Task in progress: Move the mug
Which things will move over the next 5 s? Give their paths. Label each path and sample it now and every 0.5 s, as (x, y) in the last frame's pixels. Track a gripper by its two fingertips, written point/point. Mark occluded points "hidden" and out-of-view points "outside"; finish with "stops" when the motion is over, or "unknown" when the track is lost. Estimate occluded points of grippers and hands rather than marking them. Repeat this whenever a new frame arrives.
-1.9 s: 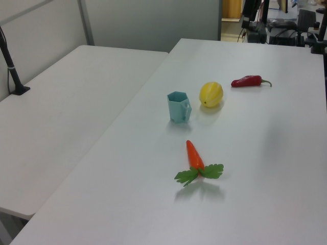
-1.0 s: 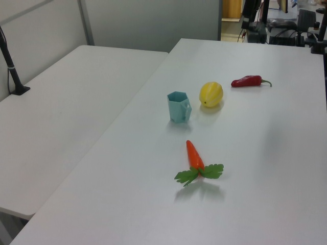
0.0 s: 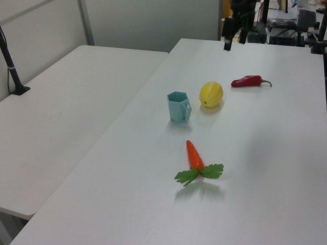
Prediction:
gripper: (241, 45)/(227, 51) (222, 67)/(208, 73) (207, 85)/(193, 91) (201, 95)/(186, 101) (196, 106)/(183, 113) (191, 113)/(179, 120) (188, 114)/(180, 119) (188, 115)/(180, 119) (188, 115)/(180, 119) (187, 116)/(181, 119) (185, 116)/(182, 119)

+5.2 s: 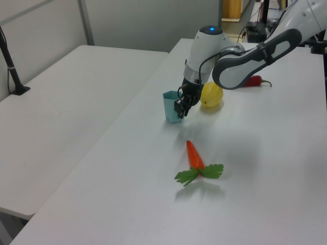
teal hexagonal mug: (174, 106) (180, 87) (200, 71) (233, 66) (256, 85) (256, 100) (254, 107) (256, 109) (259, 110) stops
gripper: (185, 115)/(181, 118) (190, 95)/(186, 97) (214, 76)/(211, 79) (251, 64)/(252, 66) (276, 84)/(277, 87) (273, 101)/(274, 104) (270, 107)/(272, 111) (270, 108)/(271, 112) (270, 104)/(273, 113) (269, 72)/(268, 82) (272, 38)/(266, 47)

